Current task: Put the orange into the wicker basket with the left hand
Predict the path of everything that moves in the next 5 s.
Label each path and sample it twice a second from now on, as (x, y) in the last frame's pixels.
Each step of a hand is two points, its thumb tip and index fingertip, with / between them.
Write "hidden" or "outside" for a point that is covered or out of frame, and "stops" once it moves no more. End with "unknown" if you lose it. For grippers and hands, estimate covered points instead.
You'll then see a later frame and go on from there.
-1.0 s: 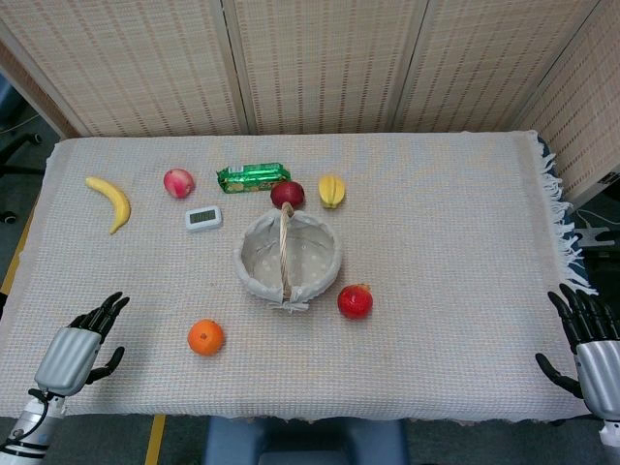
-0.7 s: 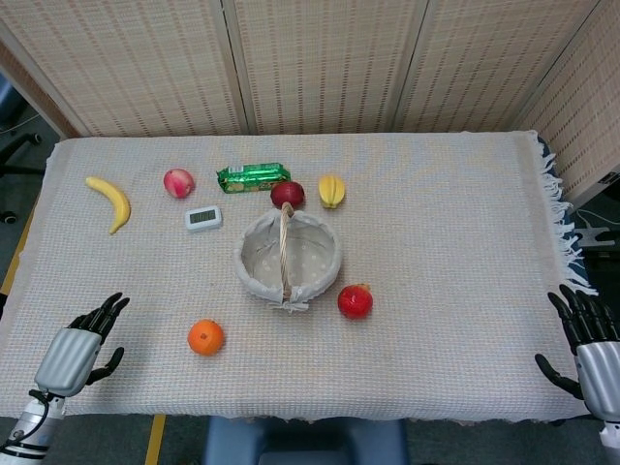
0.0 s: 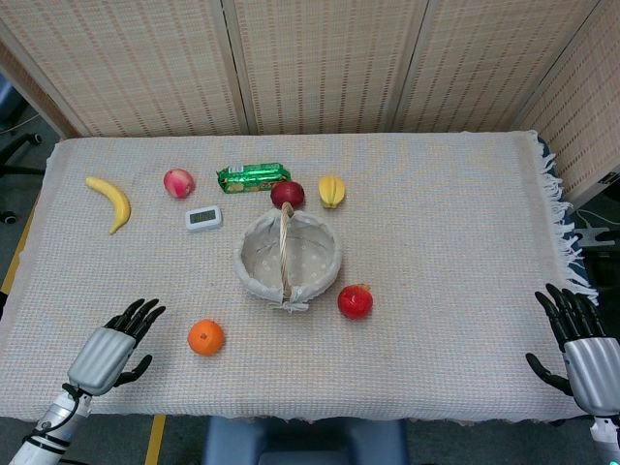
orange: (205, 337) (205, 337) (206, 338) (206, 347) (205, 349) (205, 344) (197, 317) (224, 278) (263, 265) (285, 270) (281, 279)
left robot hand: (150, 357)/(165, 308) (179, 358)/(199, 308) (215, 357)/(233, 305) (218, 360)/(236, 310) (218, 360)/(233, 318) (217, 356)/(224, 330) (212, 327)/(216, 303) (239, 289)/(244, 264) (277, 276)/(283, 252) (299, 281)/(301, 254) (297, 292)/(310, 245)

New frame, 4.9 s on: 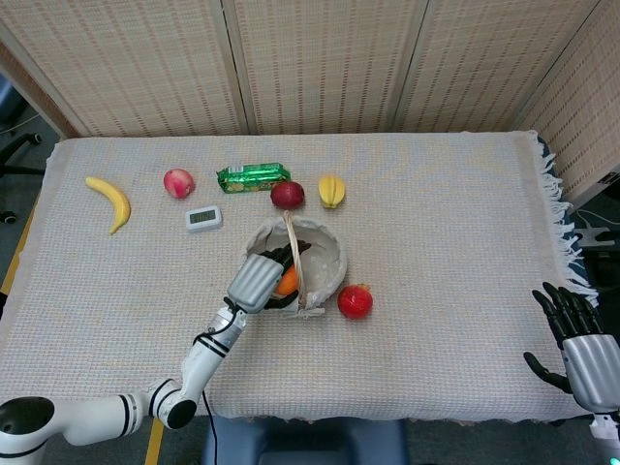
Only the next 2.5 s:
left robot hand: (297, 293)/(311, 245) (294, 292)/(308, 243) (288, 281)/(302, 233) (253, 266)/(263, 238) (193, 280)/(201, 262) (151, 300)/(159, 283)

